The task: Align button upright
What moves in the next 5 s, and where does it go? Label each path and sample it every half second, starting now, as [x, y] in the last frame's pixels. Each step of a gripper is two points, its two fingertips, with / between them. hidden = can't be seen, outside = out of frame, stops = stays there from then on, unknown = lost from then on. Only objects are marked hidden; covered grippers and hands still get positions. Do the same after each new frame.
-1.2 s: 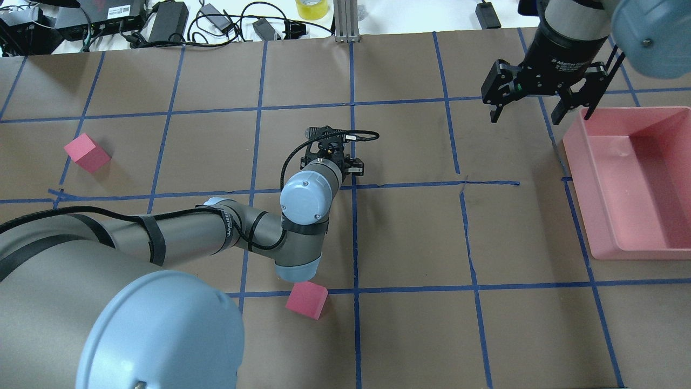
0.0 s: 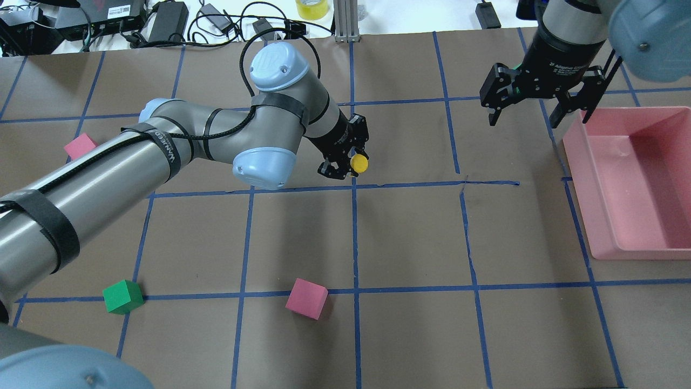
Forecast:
yellow push button with black body: [357, 164] [355, 169] [355, 175] [355, 179] [354, 181] stops
robot's left gripper: [354, 172]/[363, 158] [357, 175]/[362, 159] [357, 182]/[363, 166] [358, 185]/[363, 169] [357, 188]/[363, 172] [343, 183]/[357, 148] [309, 166]/[333, 132] [233, 159]/[278, 148] [176, 131]/[230, 125] [150, 122]/[209, 115] [166, 114]/[224, 105]
robot's right gripper: [493, 122]/[549, 125] [493, 122]/[549, 125] [493, 123]/[549, 125] [493, 123]/[548, 126] [491, 123]/[547, 126] [491, 123]/[547, 126] [491, 123]/[547, 126] [493, 122]/[549, 124] [475, 119]/[531, 119] [468, 119]/[525, 117] [469, 120]/[525, 119]

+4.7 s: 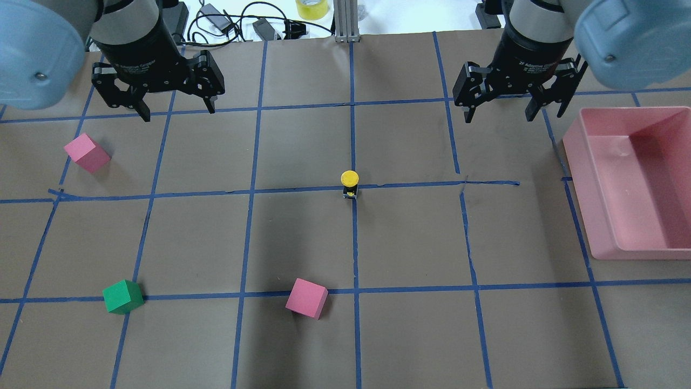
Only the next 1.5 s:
robot's left gripper: [152, 117]/[211, 109] [166, 114]/[226, 105] stops

